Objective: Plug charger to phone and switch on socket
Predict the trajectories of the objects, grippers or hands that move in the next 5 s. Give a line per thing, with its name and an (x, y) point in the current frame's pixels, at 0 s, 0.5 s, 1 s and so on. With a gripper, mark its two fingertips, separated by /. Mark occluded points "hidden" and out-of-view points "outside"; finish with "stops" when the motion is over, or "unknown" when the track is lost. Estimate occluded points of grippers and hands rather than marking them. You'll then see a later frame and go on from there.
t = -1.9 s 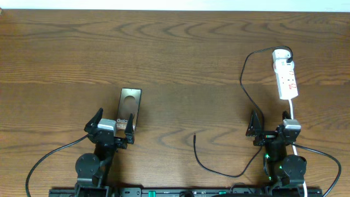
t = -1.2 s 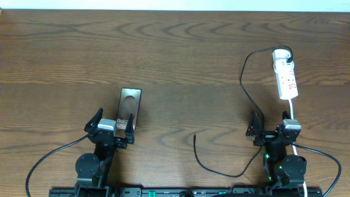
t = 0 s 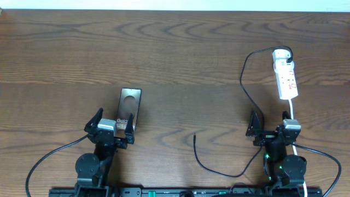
robot's left gripper: (105, 110)/(131, 115) (105, 110)/(131, 115) (105, 110)/(131, 115) (102, 104)/(130, 109) (100, 71)/(129, 73) (111, 88)/(136, 88) (115, 96)/(138, 96) (115, 104)/(138, 104) (116, 106)/(138, 106) stops

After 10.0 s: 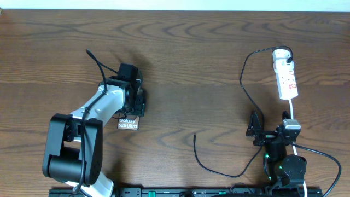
Galaxy smartphone: (130, 109) (131, 104) (134, 99) (141, 93) (149, 88) (143, 94) (129, 105) (129, 106) stops
robot's left gripper: (122, 109)/(140, 111) (122, 109)/(140, 111) (125, 89)/(144, 91) (134, 86)/(146, 74) (149, 93)/(148, 70) (148, 93)/(147, 70) (122, 113)/(127, 93) (123, 115)/(128, 94) (124, 114)/(129, 94) (125, 115)/(129, 95) (127, 117)/(128, 96)
robot's right gripper: (254, 111)/(283, 112) (254, 111)/(283, 112) (254, 111)/(283, 112) (254, 111)/(283, 112) (254, 111)/(283, 112) (254, 111)/(283, 112) (254, 111)/(283, 112) (254, 111)/(283, 112) (237, 110)/(262, 101) (199, 75)/(202, 71) (152, 103)/(157, 104)

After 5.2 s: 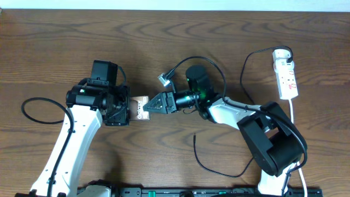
Galaxy smartphone: (129, 108) (131, 110) (135, 112) (135, 113) (135, 113) (136, 113) (136, 113) (136, 113) (136, 113) (137, 114) (138, 116)
robot's left gripper: (126, 118)/(127, 97) (129, 119)/(130, 99) (134, 121)/(134, 101) (135, 121)/(135, 101) (135, 121)/(136, 101) (136, 123)/(135, 103) (136, 123)/(135, 103) (136, 123)/(134, 103) (136, 123)/(134, 103) (134, 117)/(134, 108) (136, 124)/(135, 101)
robot's right gripper: (144, 108)/(151, 108) (144, 106)/(151, 106) (139, 110)/(145, 109) (136, 112)/(141, 111) (136, 112)/(140, 111) (134, 113)/(138, 112) (134, 112)/(138, 112) stops

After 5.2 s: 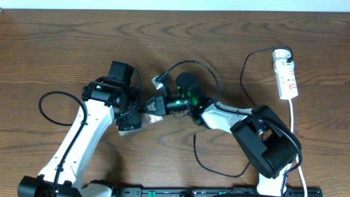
Galaxy smartphone: (139, 117) (147, 101) (155, 85) (162, 68) (161, 66) (160, 63) (158, 61) (157, 59) stops
robot's left gripper: (138, 124)/(137, 100) (147, 107)/(151, 82) (149, 89)/(158, 67) (147, 83)/(156, 61) (145, 72)/(154, 51) (147, 68)/(154, 48) (149, 59)/(153, 48) (149, 56)/(151, 50) (148, 52)/(148, 50) stops
robot's right gripper: (140, 109)/(140, 109) (160, 88)/(161, 88) (173, 75)/(173, 75) (168, 65)/(168, 65) (162, 65)/(161, 65) (163, 59)/(163, 60) (163, 57)/(163, 57) stops

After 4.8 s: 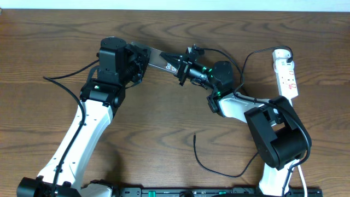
Galaxy smartphone: (155, 58) (154, 59) (153, 61) (143, 60) (127, 58) (119, 64) (122, 77) (124, 91) (124, 103) (116, 107) (111, 108)
robot's left gripper: (147, 52)/(148, 50) (147, 53)/(148, 51) (147, 53)/(147, 52) (145, 55)/(145, 54) (114, 47)/(114, 46) (116, 50)/(116, 50) (122, 65)/(122, 65) (126, 80)/(127, 80) (128, 93)/(128, 92) (117, 95)/(118, 95) (112, 96)/(112, 96)
robot's right gripper: (161, 56)/(161, 56) (160, 57)/(160, 59) (158, 59)/(156, 64) (157, 53)/(152, 74) (169, 47)/(165, 65) (186, 66)/(196, 83) (231, 72)/(260, 81) (234, 91)/(264, 97) (203, 126)/(228, 128) (189, 136)/(212, 139) (186, 143)/(206, 145)

